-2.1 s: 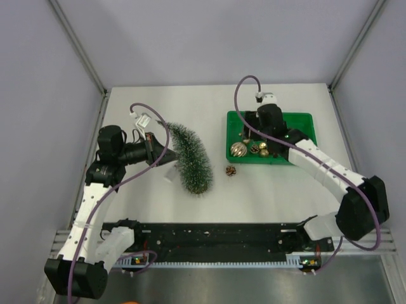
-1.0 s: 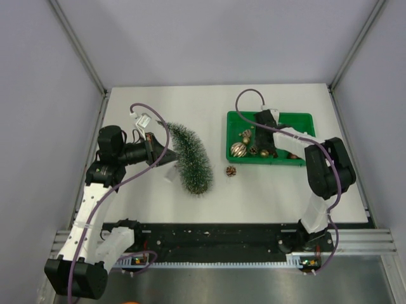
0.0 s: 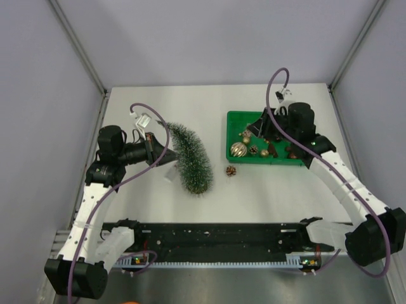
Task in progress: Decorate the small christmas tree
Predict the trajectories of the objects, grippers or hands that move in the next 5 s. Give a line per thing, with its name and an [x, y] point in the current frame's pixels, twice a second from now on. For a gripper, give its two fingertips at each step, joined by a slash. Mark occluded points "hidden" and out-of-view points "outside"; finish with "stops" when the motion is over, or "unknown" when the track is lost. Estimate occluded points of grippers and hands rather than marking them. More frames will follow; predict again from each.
shiny gold ornament: [250, 127] [233, 133] [217, 138] [208, 141] [205, 141] [206, 137] [209, 141] [212, 147] [212, 149] [211, 152] [209, 153]
robot's right gripper: [249, 127]/[255, 127] [226, 143]/[229, 140] [210, 144]/[213, 141] [204, 145]/[206, 142] [202, 145]/[205, 141] [203, 140]/[205, 136] [204, 145]/[207, 141] [210, 151]/[213, 147] [208, 153]/[211, 149] stops

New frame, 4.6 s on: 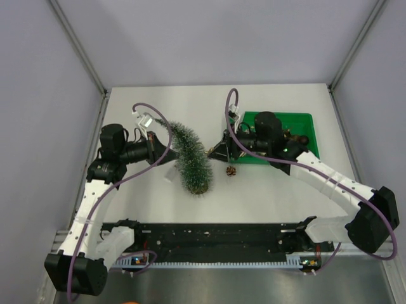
robot's left gripper: [179, 155]/[180, 155] [179, 156]/[180, 156] [175, 156]/[181, 160] [173, 159]/[180, 165] [171, 161]/[179, 167] [170, 161]/[179, 167] [169, 161]/[178, 168] [169, 161]/[178, 168] [168, 161]/[178, 168] stops
robot's right gripper: [208, 155]/[211, 150] [207, 154]/[212, 149] [218, 142]/[227, 136] [255, 122]/[270, 124] [273, 138]/[287, 141] [276, 141]/[285, 143] [276, 136]/[287, 139] [276, 136]/[283, 137] [275, 125]/[282, 127] [255, 138]/[260, 138] [244, 144]/[247, 142]

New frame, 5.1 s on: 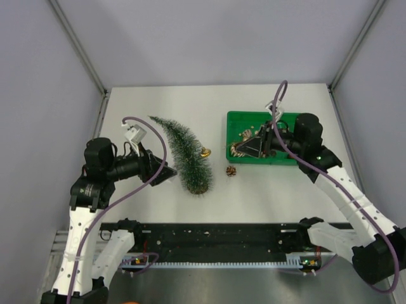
small green Christmas tree: [189, 156] [189, 156] [189, 156] [189, 156] [189, 156] [189, 156] [189, 156] [189, 156] [190, 157] [192, 161] [191, 166]
glossy dark brown bauble: [240, 147] [233, 141] [221, 140] [212, 145] [210, 150] [214, 156] [218, 162] [220, 168] [220, 176] stops
robot's left gripper: [167, 163]/[177, 171] [166, 164]/[176, 171] [171, 158]/[175, 160] [172, 156]/[174, 158] [170, 158]/[178, 163] [171, 156]/[177, 159] [159, 147]/[168, 152] [166, 138]/[172, 146] [175, 147]/[178, 153] [180, 157]/[180, 157] [183, 167]/[183, 167]
robot's right gripper: [237, 148]/[240, 145] [232, 151]/[235, 148] [216, 143]/[219, 139] [207, 145]/[210, 141] [206, 157]/[209, 152] [214, 166]/[218, 161] [216, 166]/[220, 161] [216, 166]/[220, 162] [216, 171]/[220, 167] [215, 178]/[220, 176] [216, 177]/[221, 175]

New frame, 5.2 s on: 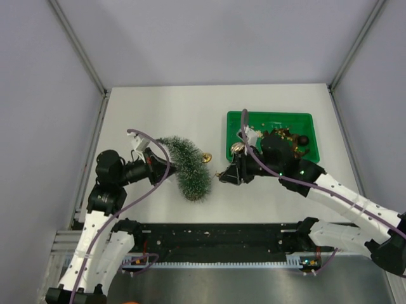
glossy dark brown bauble: [223, 177] [214, 153] [211, 162] [209, 159] [205, 154] [202, 150] [201, 149] [198, 150] [198, 147] [204, 144] [208, 153]
robot's right gripper: [220, 178]/[225, 175] [211, 155]/[215, 151] [208, 164]/[212, 160] [206, 163]/[210, 158] [201, 155]/[205, 150] [199, 156]/[203, 150] [199, 152]/[202, 146] [196, 154]/[199, 149] [195, 152]/[199, 147] [199, 146]/[204, 141] [204, 157]/[208, 152]

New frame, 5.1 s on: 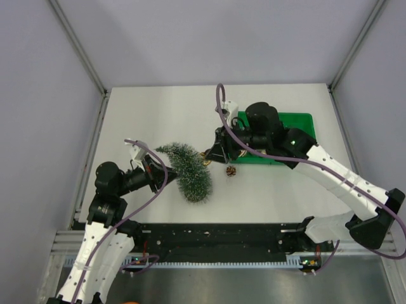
glossy dark brown bauble: [209, 154] [208, 158] [205, 164] [203, 164] [201, 160] [203, 163] [205, 169] [205, 169] [204, 167] [203, 166] [200, 165]
robot's right gripper: [206, 156]/[210, 152] [203, 168]/[207, 163] [204, 169]/[208, 164] [199, 162]/[203, 156] [198, 161]/[202, 155] [204, 175]/[209, 170] [201, 169]/[206, 163] [200, 167]/[206, 161] [206, 163]/[215, 154] [233, 132]/[246, 127] [264, 131]/[279, 132]

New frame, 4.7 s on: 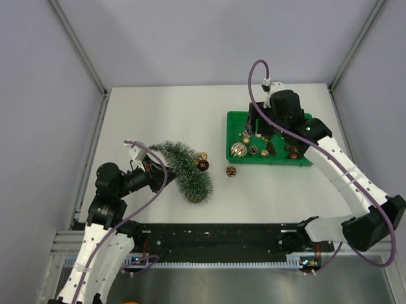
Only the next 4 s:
brown ribbon garland with gold beads: [285, 139] [285, 139] [285, 139] [285, 139] [284, 139] [274, 118] [241, 107] [216, 101] [207, 106]
robot's left gripper: [178, 171]/[180, 172] [174, 167]/[184, 179] [173, 168]/[183, 183] [172, 171]/[182, 187] [168, 167]/[180, 184] [162, 165]/[176, 182] [153, 158]/[170, 175] [137, 150]/[159, 163] [153, 158]/[170, 174]
robot's right gripper: [246, 125]/[260, 124] [266, 133]/[282, 134] [264, 138]/[277, 140] [268, 137]/[276, 139] [273, 133]/[273, 133] [280, 103]/[280, 103] [263, 69]/[263, 69] [209, 76]/[209, 76] [201, 81]/[201, 81]

